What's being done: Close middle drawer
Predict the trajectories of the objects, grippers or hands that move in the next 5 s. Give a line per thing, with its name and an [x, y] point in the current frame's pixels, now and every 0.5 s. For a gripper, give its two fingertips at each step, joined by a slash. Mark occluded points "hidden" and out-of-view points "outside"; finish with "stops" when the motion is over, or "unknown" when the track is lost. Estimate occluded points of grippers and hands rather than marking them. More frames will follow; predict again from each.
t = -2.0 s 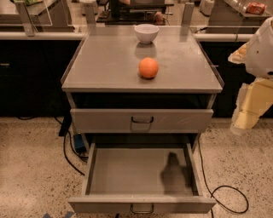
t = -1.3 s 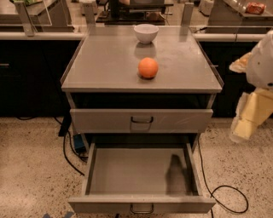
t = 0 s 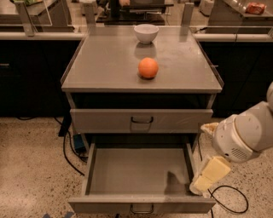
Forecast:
robot gripper: [201, 127]/[194, 190] [182, 155]/[172, 196] [173, 175]/[170, 186] [171, 183]/[170, 186] [167, 195]/[167, 198] [170, 204]/[170, 207] [173, 213]/[172, 216] [171, 213]/[171, 216] [166, 212]/[165, 215] [162, 213]/[161, 216] [158, 214]/[157, 216]

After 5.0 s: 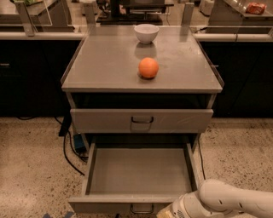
gray drawer with black handle: [141, 178] [141, 175] [141, 170] [141, 167] [141, 167] [141, 165] [141, 158] [141, 158] [141, 156] [141, 152] [141, 148]
robot gripper: [158, 214]/[157, 216] [154, 206]/[154, 208] [153, 199]/[153, 202] [153, 194]/[153, 197] [153, 193]/[154, 196] [158, 184]/[158, 187] [162, 175]/[163, 178] [162, 174]/[162, 177] [162, 167]/[162, 170] [163, 159]/[163, 162] [165, 152]/[165, 155]

